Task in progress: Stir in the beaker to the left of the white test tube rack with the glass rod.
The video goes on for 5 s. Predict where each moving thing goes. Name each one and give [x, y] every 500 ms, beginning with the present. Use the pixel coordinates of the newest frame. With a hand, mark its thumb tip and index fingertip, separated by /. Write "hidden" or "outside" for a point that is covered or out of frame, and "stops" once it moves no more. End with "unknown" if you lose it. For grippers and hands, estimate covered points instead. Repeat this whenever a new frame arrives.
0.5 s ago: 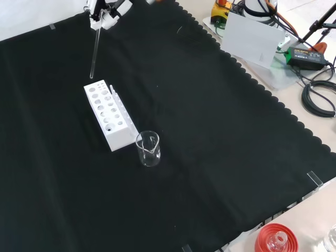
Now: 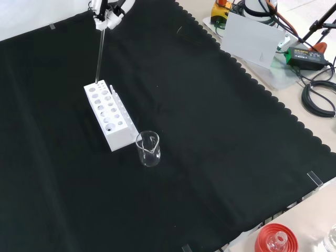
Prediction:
glass rod: [101, 48] [106, 53] [110, 57] [124, 69] [139, 81] [144, 86] [146, 92] [154, 101] [160, 110] [158, 110] [152, 107]
white five-fingered robot hand: [108, 25]/[102, 27] [113, 29]/[107, 31] [118, 33]/[112, 35] [133, 42]/[127, 45] [147, 52]/[141, 56] [152, 57]/[146, 61] [154, 63]/[149, 68] [162, 74]/[157, 78] [168, 84]/[163, 88] [164, 85]/[160, 90] [159, 81]/[154, 86]

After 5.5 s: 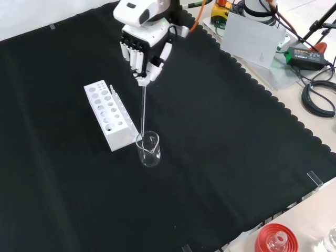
glass rod: [144, 105] [140, 113] [154, 135] [151, 135] [145, 129] [148, 127] [152, 124] [152, 132] [148, 138] [143, 130] [142, 128]
white five-fingered robot hand: [148, 78]/[143, 83] [142, 88]/[137, 93] [162, 114]/[158, 119] [159, 113]/[154, 119] [149, 106]/[145, 112] [153, 104]/[148, 109] [157, 101]/[153, 107] [157, 110]/[152, 116] [153, 117]/[148, 123] [146, 107]/[141, 113] [145, 104]/[140, 110]

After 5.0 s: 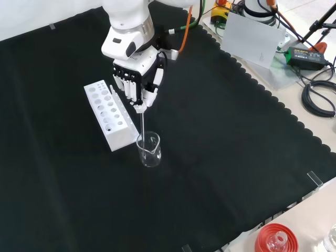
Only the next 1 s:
glass rod: [142, 128] [145, 126] [150, 121]
white five-fingered robot hand: [145, 104]/[140, 110] [149, 102]/[143, 108] [153, 97]/[149, 103]

